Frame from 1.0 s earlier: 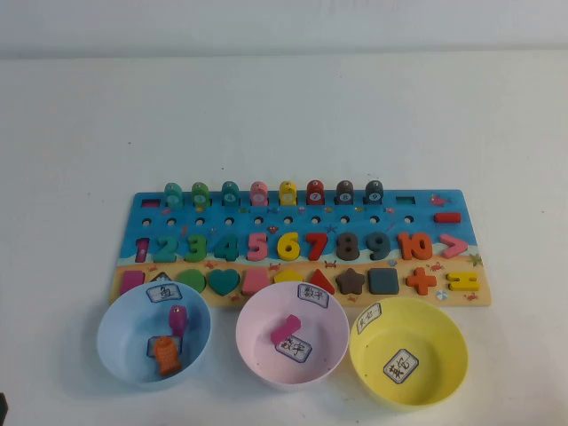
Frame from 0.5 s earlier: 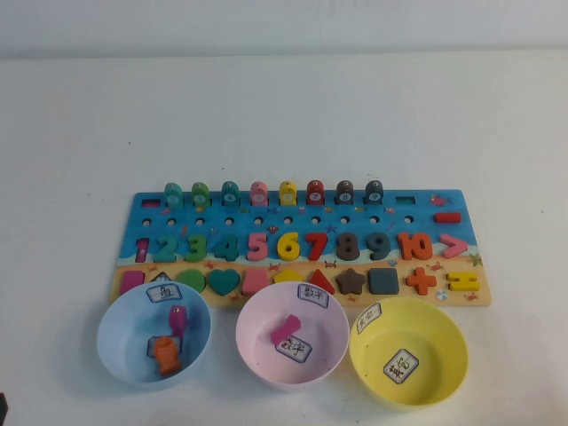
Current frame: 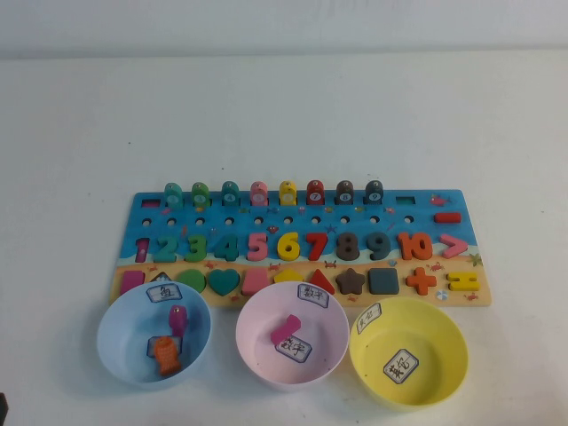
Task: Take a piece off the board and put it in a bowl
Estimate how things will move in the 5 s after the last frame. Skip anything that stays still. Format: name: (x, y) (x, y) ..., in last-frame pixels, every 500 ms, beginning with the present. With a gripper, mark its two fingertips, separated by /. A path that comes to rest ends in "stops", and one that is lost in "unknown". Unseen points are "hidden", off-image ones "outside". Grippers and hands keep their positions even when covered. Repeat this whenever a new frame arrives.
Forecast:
robot's left gripper: outside outside outside outside (112, 222)/(112, 222) (234, 213)/(234, 213) (247, 241)/(267, 247) (255, 236)/(277, 243) (250, 249)/(272, 255) (246, 242)/(268, 249) (246, 243)/(267, 250)

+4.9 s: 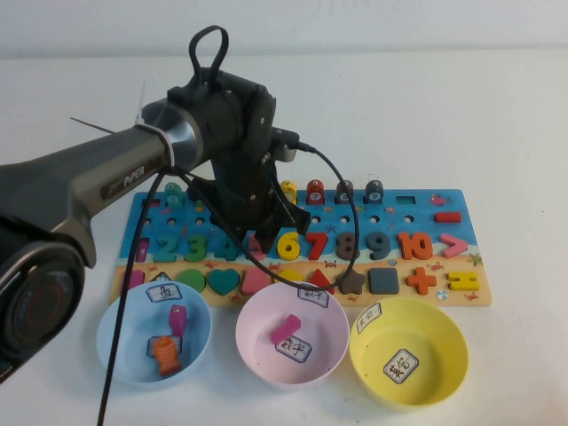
pink number 5 piece: (257, 247) (256, 247) (256, 236) (252, 216) (280, 289) (297, 353) (300, 365) stops
robot's left gripper: (245, 240)/(267, 247) (248, 246)/(267, 252) (252, 237)/(268, 242) (249, 225)/(265, 231) (280, 260)/(297, 273) (292, 327)/(308, 344) (302, 283)/(314, 295) (233, 279)/(233, 280) (153, 289)/(153, 289) (53, 325)/(53, 325) outside

